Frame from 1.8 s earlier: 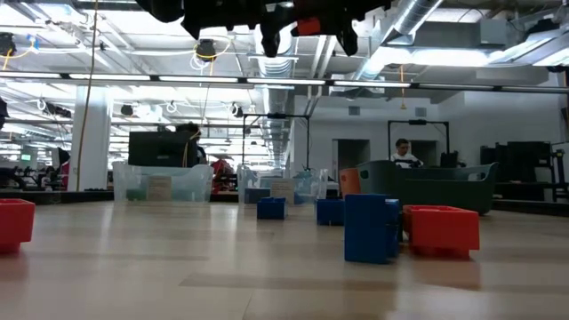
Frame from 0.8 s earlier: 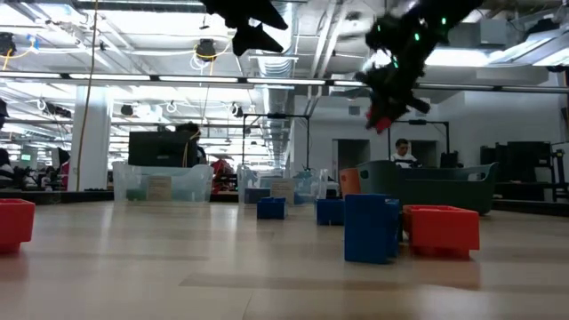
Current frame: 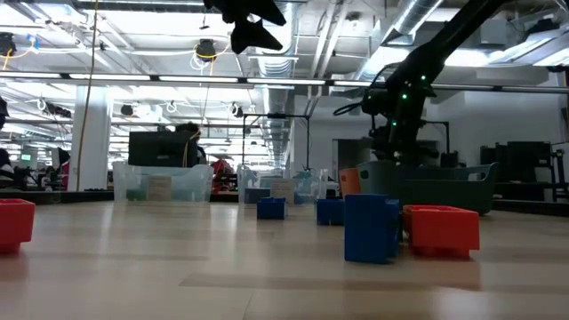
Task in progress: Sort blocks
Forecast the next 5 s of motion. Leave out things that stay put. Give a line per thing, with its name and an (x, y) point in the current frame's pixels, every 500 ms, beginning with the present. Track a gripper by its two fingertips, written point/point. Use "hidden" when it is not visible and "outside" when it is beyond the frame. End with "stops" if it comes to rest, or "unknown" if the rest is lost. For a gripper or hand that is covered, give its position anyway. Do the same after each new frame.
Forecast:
blue block: (272, 208) (272, 208) (272, 208) (261, 208) (251, 208) (240, 208) (240, 208) (249, 207) (237, 207) (227, 206) (233, 206)
robot's left gripper: (282, 47)/(284, 25) (236, 88)/(235, 67) (237, 158)/(252, 148) (261, 164)/(290, 156) (268, 201)/(302, 195) (247, 178)/(277, 179) (213, 184)/(248, 188) (226, 203)/(264, 203) (212, 166)/(243, 165) (214, 186)/(247, 188) (214, 215)/(246, 218)
robot's right gripper: (384, 185)/(399, 186) (368, 126)/(382, 132) (360, 92)/(373, 102) (389, 64)/(397, 76) (395, 55)/(401, 68) (394, 55)/(400, 68) (390, 51)/(396, 65) (391, 52)/(396, 65) (391, 52)/(396, 65) (386, 48)/(392, 62) (386, 47)/(391, 61)

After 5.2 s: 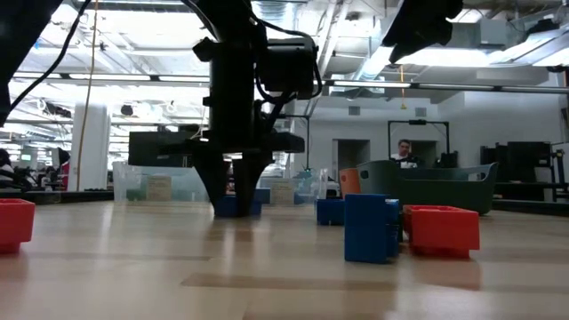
blue block: (237, 206) (250, 186) (263, 165) (269, 166) (266, 185) stops
blue block: (333, 212) (333, 212) (333, 212) (333, 212) (333, 212) (333, 212) (333, 212) (333, 212) (328, 210) (317, 206) (313, 205)
robot's left gripper: (222, 215)/(240, 217) (244, 164)/(257, 161) (269, 135)/(278, 130) (258, 174)/(266, 172) (263, 164)/(277, 161) (255, 106)/(262, 101) (219, 72)/(225, 61) (217, 68)/(222, 58) (217, 68)/(222, 58) (218, 68)/(221, 58) (208, 72)/(211, 62)
robot's right gripper: (385, 47)/(391, 61) (378, 48)/(386, 62) (357, 55)/(370, 70) (340, 64)/(356, 78) (338, 51)/(350, 71) (348, 114)/(353, 131) (324, 163)/(351, 179) (319, 178)/(355, 192) (327, 184)/(362, 197) (340, 208)/(363, 211) (306, 149)/(325, 158)

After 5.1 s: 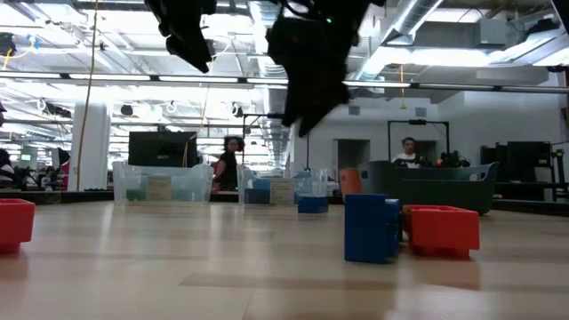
blue block: (313, 204) (313, 204) (313, 204) (314, 204) (315, 204) (305, 194) (272, 148) (293, 161) (301, 198) stops
robot's left gripper: (208, 72)/(210, 62) (201, 75)/(206, 63) (200, 58)/(212, 41) (199, 57)/(213, 38) (198, 57)/(213, 39) (198, 58)/(212, 40) (182, 74)/(193, 64) (162, 99)/(165, 86) (162, 91)/(158, 71) (85, 57)/(27, 8) (66, 128)/outside
robot's right gripper: (291, 130)/(304, 140) (309, 145)/(291, 138) (334, 183)/(313, 176) (333, 196)/(311, 189) (331, 211)/(310, 204) (319, 201)/(312, 200) (265, 145)/(266, 144) (294, 157)/(300, 157) (286, 119)/(295, 131) (296, 97)/(302, 113) (312, 40)/(318, 62)

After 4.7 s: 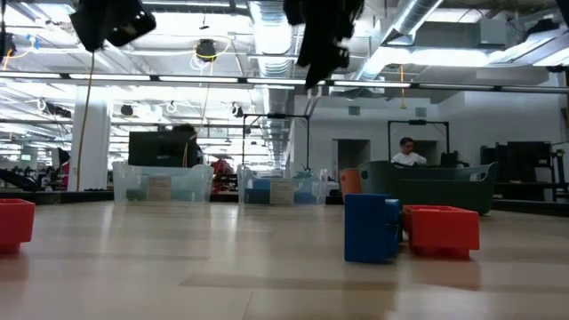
red block: (11, 225) (11, 225) (11, 225) (98, 171) (185, 117) (254, 74) hidden hidden hidden hidden (369, 27)
robot's left gripper: (90, 46)/outside (35, 182)/outside (31, 177)/outside (38, 234)/outside (69, 188)/(28, 194) (263, 71)/(259, 74) outside outside outside outside (300, 29)/(305, 6)
robot's right gripper: (302, 69)/(309, 88) (321, 31)/(323, 56) (335, 31)/(334, 55) (336, 32)/(334, 55) (368, 10)/(361, 34) outside/(378, 18) outside outside outside outside (362, 51)/(372, 54)

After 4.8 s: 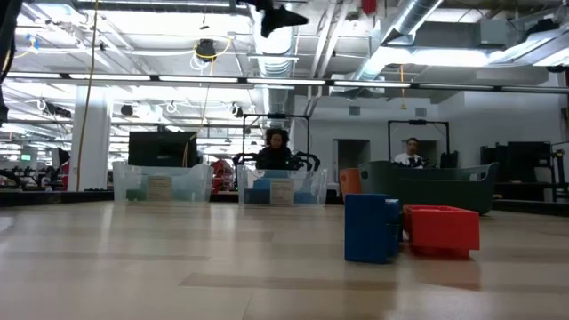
red block: (369, 3) (368, 63) (368, 124) (367, 160) hidden hidden hidden hidden hidden hidden hidden
robot's left gripper: (311, 20)/outside (295, 37)/(298, 11) (267, 50)/(270, 28) (216, 52)/(223, 31) (218, 60)/(224, 39) (224, 85)/(226, 61) (218, 88)/(234, 59) (204, 64)/(225, 17) (300, 80)/(356, 7) (349, 138)/(434, 92) (335, 199)/(423, 178)
robot's right gripper: outside/(354, 6) (355, 111)/(364, 111) (355, 168)/(363, 168) (354, 170)/(365, 170) (346, 135)/(356, 138) (343, 69)/(339, 79) (382, 52)/(360, 68) (477, 66)/(432, 86) (407, 37)/(402, 45) (410, 39)/(407, 46) (408, 44)/(406, 50)

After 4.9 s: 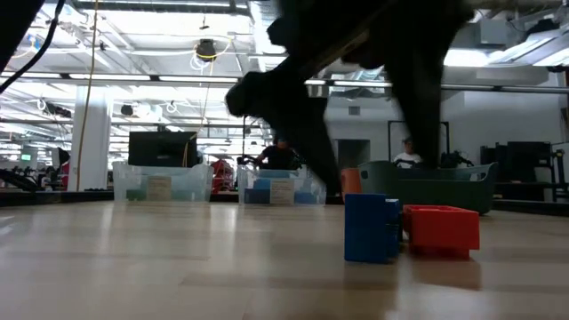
blue block: (371, 228) (357, 225) (342, 221) (325, 133) (307, 120) (287, 139) (276, 166) (275, 177) stops
robot's left gripper: (337, 183)/(423, 157) (319, 215)/(384, 208) (311, 241)/(343, 242) (302, 124)/(313, 119) (300, 134)/(305, 132) (280, 142)/(283, 140) (262, 159)/(268, 159) (270, 141)/(275, 139) (283, 90)/(289, 86) (292, 75)/(299, 70) (218, 57)/(232, 49)
robot's right gripper: (409, 42)/(406, 48) (407, 47)/(405, 52) (409, 44)/(406, 50) (413, 20)/(411, 30) (439, 19)/(439, 29) (433, 13)/(439, 22) (398, 32)/(408, 40) (399, 29)/(404, 38) (401, 83)/(399, 96) (416, 119)/(410, 135) (377, 139)/(384, 158)

